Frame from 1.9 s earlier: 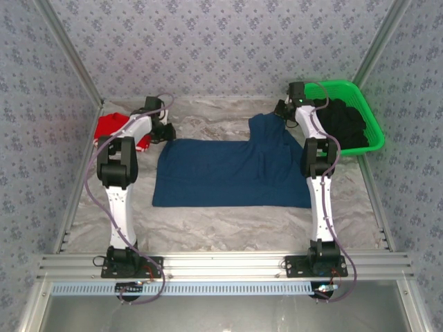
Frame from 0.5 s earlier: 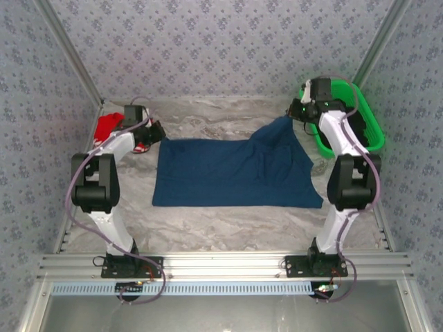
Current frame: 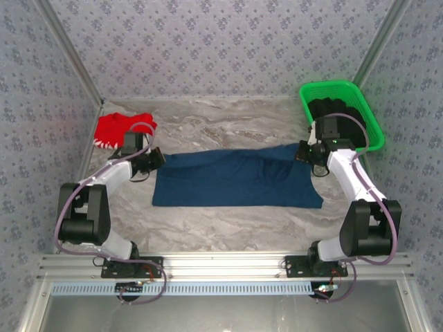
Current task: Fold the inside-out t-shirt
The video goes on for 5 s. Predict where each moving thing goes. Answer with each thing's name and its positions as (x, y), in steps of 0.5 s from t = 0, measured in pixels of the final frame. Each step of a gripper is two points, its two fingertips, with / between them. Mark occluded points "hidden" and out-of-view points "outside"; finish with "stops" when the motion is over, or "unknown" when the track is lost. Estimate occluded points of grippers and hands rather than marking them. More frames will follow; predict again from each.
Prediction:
robot's left gripper: (162, 160)/(162, 160) (158, 159)/(158, 159) (158, 174)/(158, 174) (152, 169)/(163, 164) (169, 168)/(180, 164) (169, 170)/(180, 167) stops
robot's right gripper: (300, 155)/(301, 155) (314, 155)/(314, 155) (310, 179)/(312, 180) (284, 163)/(296, 166) (280, 161)/(286, 163) (284, 166)/(285, 167) (281, 169)/(284, 169) (277, 169)/(284, 170) (279, 175)/(282, 176) (284, 174)/(285, 174) (270, 194)/(271, 194)

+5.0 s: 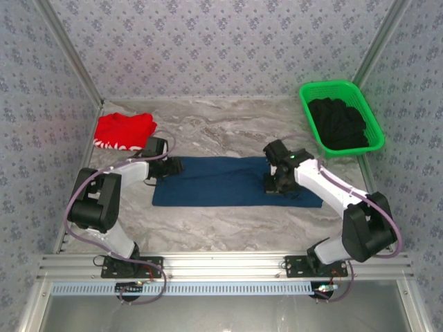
dark blue t-shirt: (237, 182) (237, 182) (237, 182) (237, 180) (236, 178) (236, 178) (235, 180) (233, 183) (231, 186) stops
robot's left gripper: (167, 170)/(178, 167) (167, 171)/(178, 167) (170, 168)/(182, 165) (166, 168)/(177, 164) (165, 166)/(176, 162) (169, 164)/(182, 160) (167, 172)/(180, 168) (161, 178)/(174, 173) stops
robot's right gripper: (272, 191)/(273, 191) (269, 196)/(279, 197) (293, 153)/(303, 156) (299, 153)/(301, 153) (296, 147)/(305, 147) (277, 172)/(288, 173) (277, 180)/(288, 180) (284, 175)/(305, 177) (285, 178)/(307, 183) (289, 179)/(306, 183) (287, 181)/(299, 182)

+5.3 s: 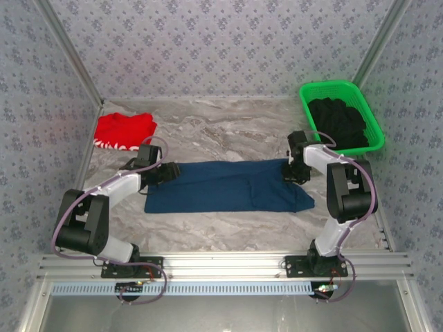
dark blue t-shirt: (228, 187) (237, 187) (252, 188) (256, 192) (244, 197) (231, 202) (227, 202) (224, 202) stops
robot's left gripper: (161, 176)/(175, 171) (160, 173)/(173, 168) (182, 185)/(196, 183) (195, 194)/(209, 193) (171, 187)/(186, 183) (173, 190)/(184, 188) (175, 190)/(182, 188) (175, 189)/(182, 188) (175, 189)/(182, 188) (167, 190)/(180, 185) (174, 187)/(187, 181)
robot's right gripper: (287, 181)/(291, 181) (296, 182)/(296, 182) (312, 165)/(312, 165) (301, 156)/(301, 155) (238, 181)/(238, 181) (233, 185)/(233, 185) (229, 181)/(229, 181) (220, 185)/(220, 185) (211, 189)/(211, 189) (194, 195)/(202, 193) (218, 187)/(235, 184)

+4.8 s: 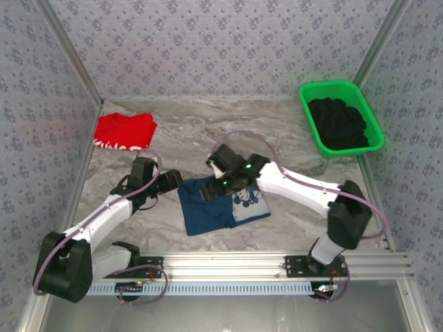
dark blue t-shirt: (221, 203) (221, 203) (219, 201) (215, 198) (215, 198) (215, 198) (215, 191) (213, 183) stops
robot's left gripper: (166, 183)/(179, 177) (186, 187)/(193, 183) (185, 178)/(186, 178) (183, 171)/(184, 171) (164, 171)/(176, 166) (188, 196)/(200, 193) (204, 171)/(216, 170) (178, 151)/(192, 148) (176, 164)/(189, 158) (184, 161)/(192, 157) (189, 160)/(193, 158)
robot's right gripper: (206, 194)/(221, 189) (220, 193)/(233, 191) (213, 199)/(214, 199) (188, 215)/(190, 213) (192, 211)/(199, 203) (226, 176)/(236, 175) (241, 205)/(251, 204) (236, 161)/(249, 163) (228, 143)/(243, 145) (223, 151)/(235, 152) (224, 154)/(231, 154)

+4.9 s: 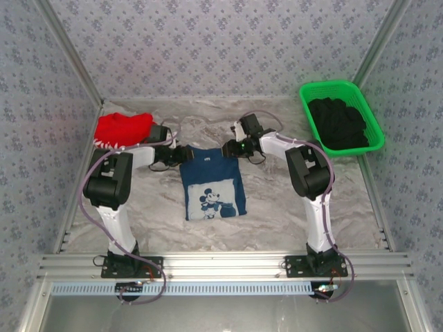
dark blue t-shirt: (213, 183) (213, 186) (214, 173) (219, 154) (224, 181) (227, 181) stops
robot's left gripper: (187, 160)/(193, 157) (195, 161)/(195, 160) (192, 147)/(192, 147) (189, 100)/(190, 100) (209, 169)/(209, 169) (211, 168)/(212, 168) (204, 171)/(210, 170) (199, 168)/(210, 168) (204, 194)/(213, 194) (193, 183)/(207, 182) (197, 186)/(211, 183)
robot's right gripper: (224, 154)/(232, 154) (222, 158)/(224, 158) (228, 141)/(228, 142) (229, 97)/(230, 97) (238, 173)/(239, 172) (246, 172)/(247, 172) (247, 172)/(253, 173) (240, 171)/(251, 170) (240, 182)/(248, 182) (242, 166)/(251, 167) (241, 172)/(249, 173)

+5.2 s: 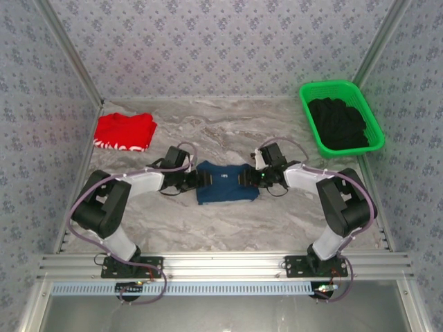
dark blue t-shirt: (227, 183) (226, 183) (225, 178) (198, 157) (156, 139) (135, 131) (127, 129) stops
robot's left gripper: (198, 187)/(210, 183) (204, 184)/(211, 182) (213, 182)/(214, 181) (182, 148)/(182, 148) (144, 125)/(145, 126) (118, 115)/(119, 116) (111, 124)/(112, 124) (103, 128)/(113, 127) (85, 122)/(105, 119) (127, 151)/(150, 146) (131, 162)/(154, 162)
robot's right gripper: (240, 181)/(249, 182) (239, 181)/(247, 182) (241, 180)/(249, 181) (248, 160)/(258, 161) (243, 164)/(252, 164) (242, 169)/(252, 169) (240, 168)/(250, 169) (240, 170)/(249, 170) (247, 166)/(257, 165) (281, 156)/(307, 155) (299, 164)/(323, 167)

